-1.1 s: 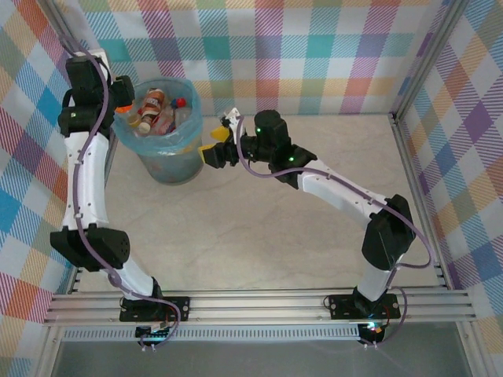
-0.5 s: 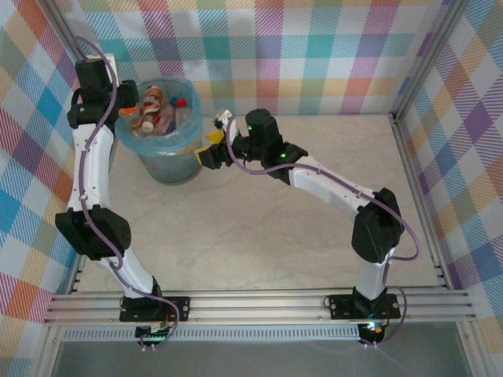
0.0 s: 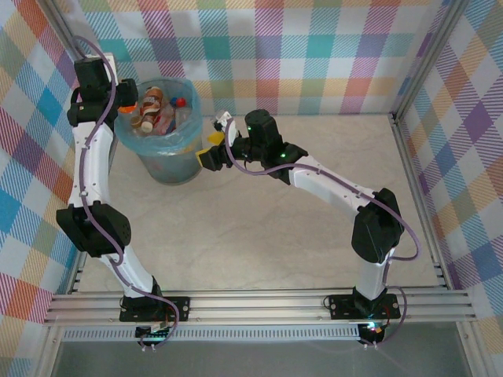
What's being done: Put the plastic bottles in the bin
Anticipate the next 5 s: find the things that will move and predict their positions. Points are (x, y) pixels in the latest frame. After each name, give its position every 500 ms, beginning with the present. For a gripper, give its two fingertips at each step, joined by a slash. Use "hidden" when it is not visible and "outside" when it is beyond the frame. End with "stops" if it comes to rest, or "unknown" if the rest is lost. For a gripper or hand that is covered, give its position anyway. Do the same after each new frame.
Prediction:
orange-labelled plastic bottle: (129, 110) (130, 108) (135, 108) (147, 115) (156, 121) (150, 119) (145, 118) stops
robot's left gripper: (109, 89)/(128, 87) (112, 89)/(129, 86) (120, 90)/(138, 88) (136, 96)/(154, 96) (146, 110)/(162, 109) (132, 116)/(159, 112) (108, 98)/(134, 87) (134, 126)/(163, 124) (176, 186)/(201, 190) (153, 186)/(178, 184) (156, 187)/(181, 187)
robot's right gripper: (197, 155)/(207, 141) (197, 155)/(208, 140) (197, 155)/(208, 142) (196, 155)/(207, 142) (197, 158)/(208, 145) (198, 159)/(209, 146) (198, 159)/(209, 147) (229, 143)/(242, 132) (309, 163)/(329, 160) (322, 169)/(341, 164) (318, 188)/(336, 182)

